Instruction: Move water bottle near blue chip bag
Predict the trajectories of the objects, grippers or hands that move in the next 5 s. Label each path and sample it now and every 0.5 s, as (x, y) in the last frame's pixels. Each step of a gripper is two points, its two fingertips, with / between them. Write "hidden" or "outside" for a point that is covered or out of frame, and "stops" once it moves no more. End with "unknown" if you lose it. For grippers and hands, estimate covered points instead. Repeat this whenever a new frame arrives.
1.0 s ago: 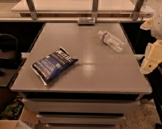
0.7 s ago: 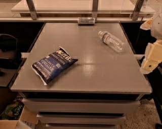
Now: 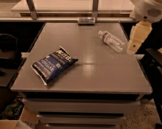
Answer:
clear plastic water bottle: (112, 42) (112, 42) (112, 42) (112, 42) (112, 42) (110, 41) (107, 41) (104, 38) (99, 29) (98, 30) (96, 33)
robot gripper with yellow fingers: (130, 53)/(131, 37) (119, 41)/(120, 27) (107, 37)/(110, 25) (102, 42)/(108, 29) (100, 48)/(108, 35) (101, 47)/(107, 36) (102, 47)/(106, 38) (101, 44)/(104, 36) (97, 37)/(100, 28) (97, 38)/(99, 29) (96, 40)/(98, 31)

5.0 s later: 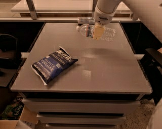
clear plastic water bottle: (96, 33) (98, 42) (100, 53) (99, 62) (95, 68) (90, 68) (84, 67) (84, 67) (83, 66) (82, 65) (82, 64)
robot gripper with yellow fingers: (96, 40)/(98, 31) (100, 49)/(99, 39) (102, 60)/(99, 50) (103, 69)/(98, 58) (100, 76)/(93, 64) (94, 76)/(88, 64) (88, 76)/(83, 64) (87, 75)/(83, 63) (87, 74)/(83, 63) (88, 74)/(82, 60) (91, 76)/(81, 56)

